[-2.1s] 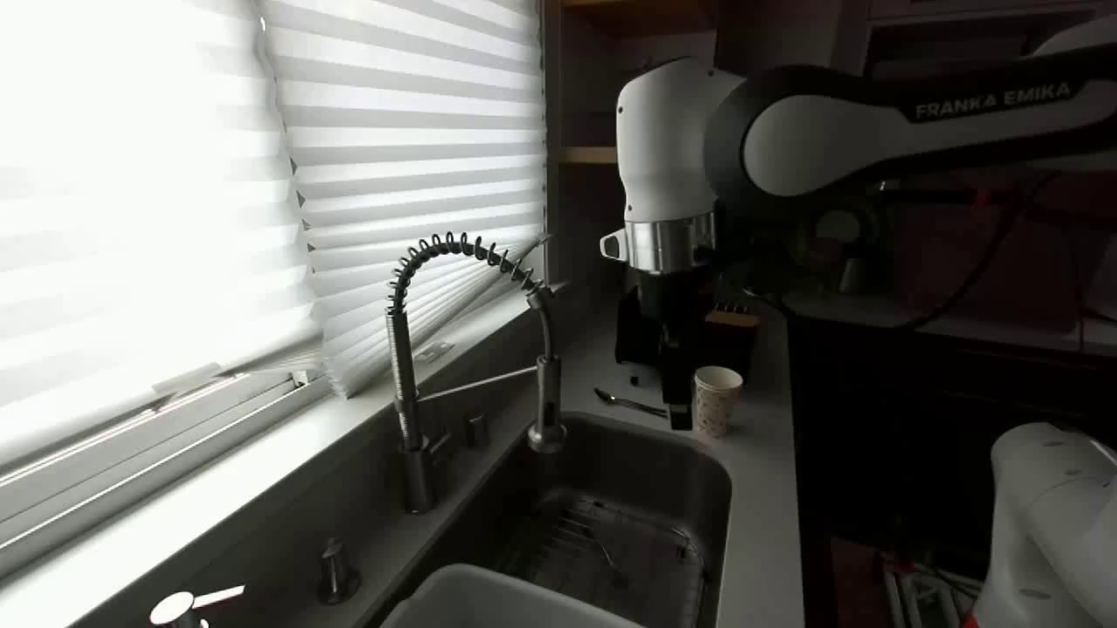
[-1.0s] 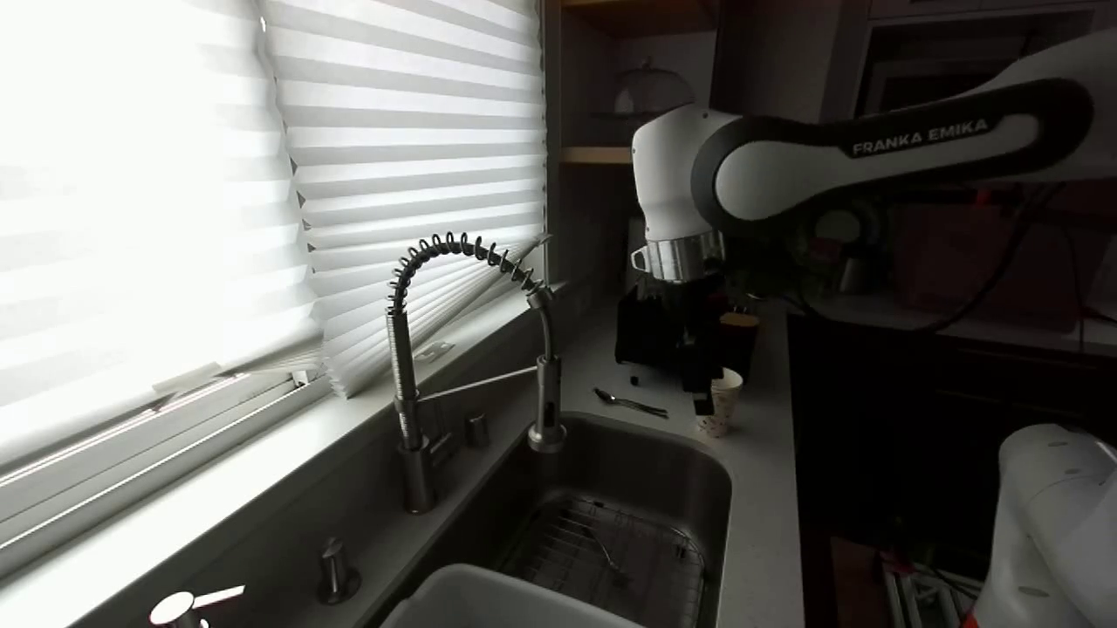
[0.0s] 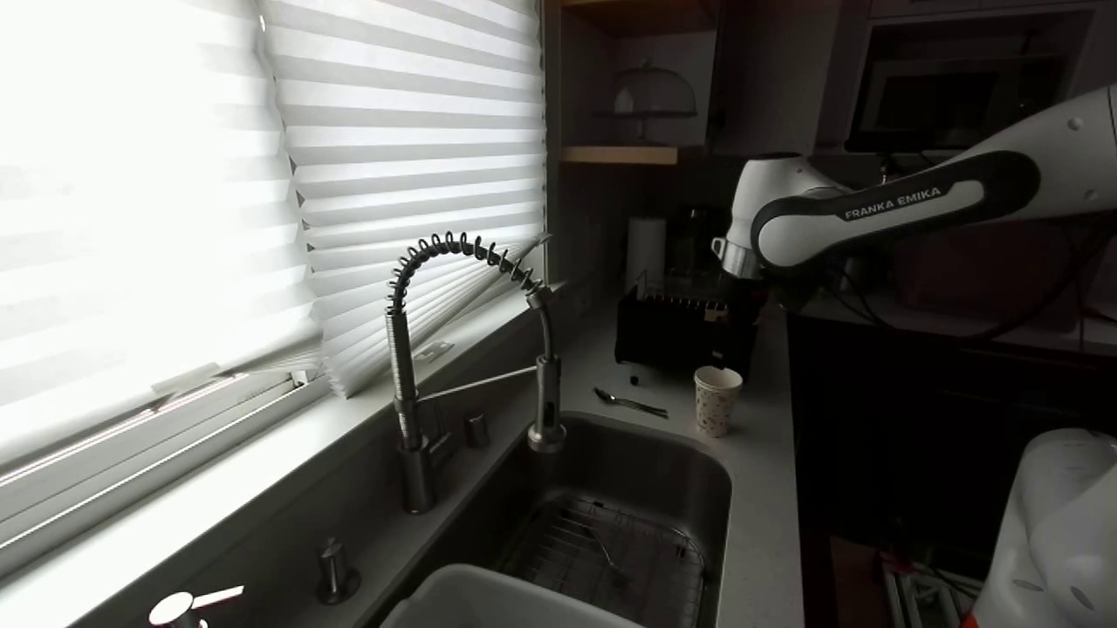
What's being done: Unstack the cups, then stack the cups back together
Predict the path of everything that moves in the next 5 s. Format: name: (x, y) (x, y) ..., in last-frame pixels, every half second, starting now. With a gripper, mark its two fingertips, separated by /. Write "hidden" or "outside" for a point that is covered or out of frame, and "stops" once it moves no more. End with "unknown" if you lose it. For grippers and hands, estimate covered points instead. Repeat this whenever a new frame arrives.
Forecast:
patterned paper cup: (716, 399) (716, 399) (716, 399) (716, 399) (716, 399) (716, 396) (716, 392) (716, 388) (709, 375) (703, 361) (702, 337)
patterned paper cup: (716, 403) (716, 403) (716, 403) (716, 403) (716, 403) (715, 400) (714, 396) (714, 393) (707, 392) (700, 391) (696, 387)
gripper: (737, 346)/(719, 367) (736, 346)/(720, 368) (739, 354)/(733, 377) (737, 361)/(736, 386) (728, 366)/(728, 391) (723, 380)/(723, 396) (722, 389)/(722, 391) (720, 380)/(720, 381) (713, 366)/(713, 367) (709, 353)/(709, 354) (706, 327)/(706, 328)

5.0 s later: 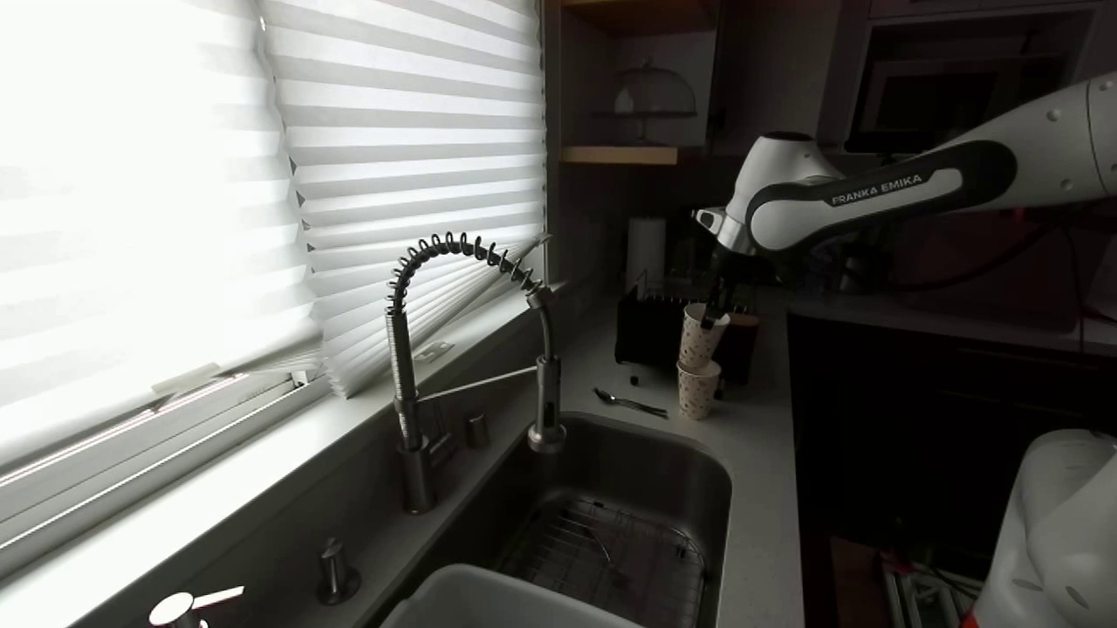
patterned paper cup: (702, 337) (716, 325) (729, 349) (741, 375) (750, 396) (750, 402) stops
gripper: (706, 327)/(706, 328) (718, 312)/(718, 313) (758, 333)/(758, 334) (760, 363)/(760, 364) (750, 387)/(750, 388) (748, 398)/(748, 399) (747, 399)/(745, 405) (740, 351)/(732, 371) (730, 332)/(716, 357) (715, 351)/(700, 376) (702, 369)/(691, 385)

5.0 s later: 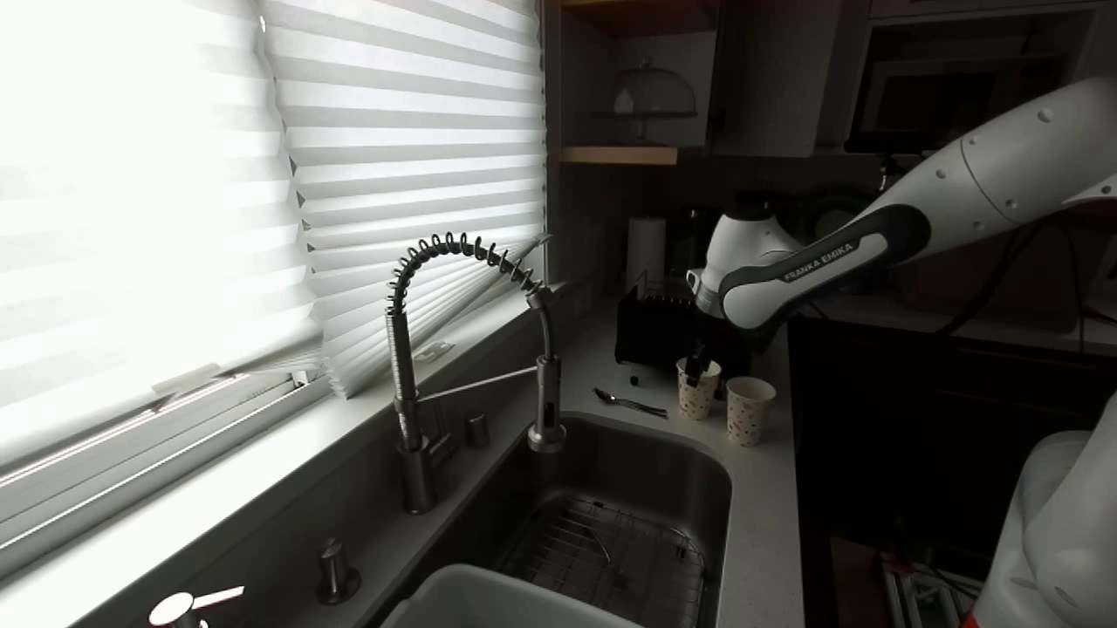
patterned paper cup: (696, 387) (695, 368) (694, 342) (700, 325) (725, 333) (747, 348) (757, 359) (759, 359) (756, 362) (753, 398) (752, 406)
gripper: (702, 369)/(691, 385) (695, 380)/(694, 382) (686, 347)/(685, 348) (696, 307)/(695, 308) (724, 319)/(724, 320) (746, 333)/(746, 334) (755, 346)/(755, 347) (757, 346)/(757, 347) (753, 350)/(753, 351) (753, 343)/(753, 356) (756, 319)/(754, 346)

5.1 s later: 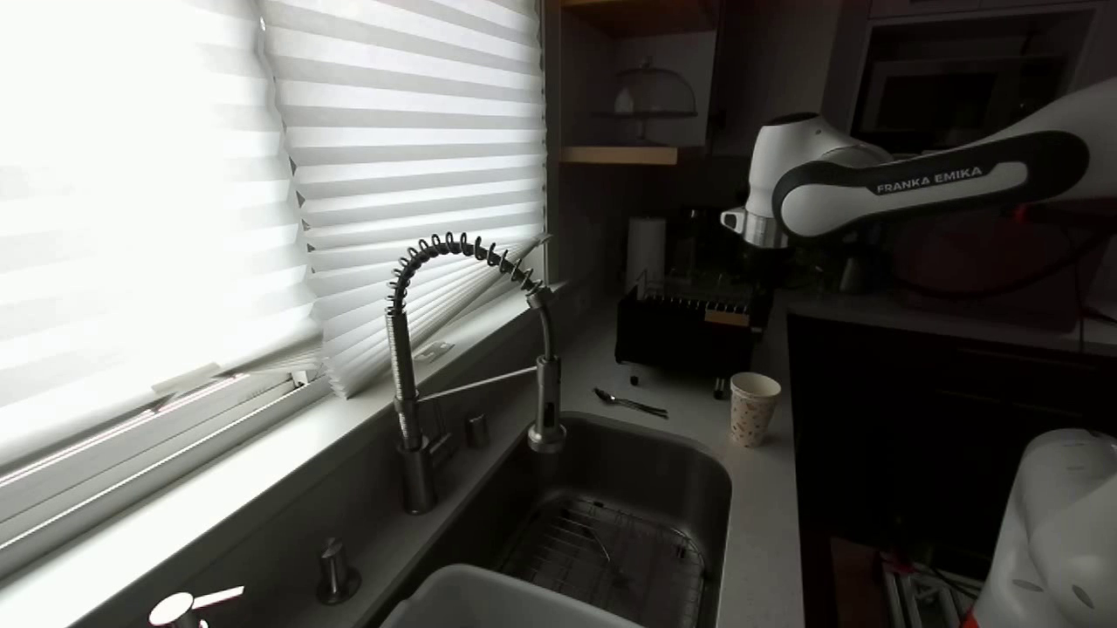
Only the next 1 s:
gripper: (758, 314)/(755, 340) (772, 301)/(763, 326) (786, 304)/(773, 327)

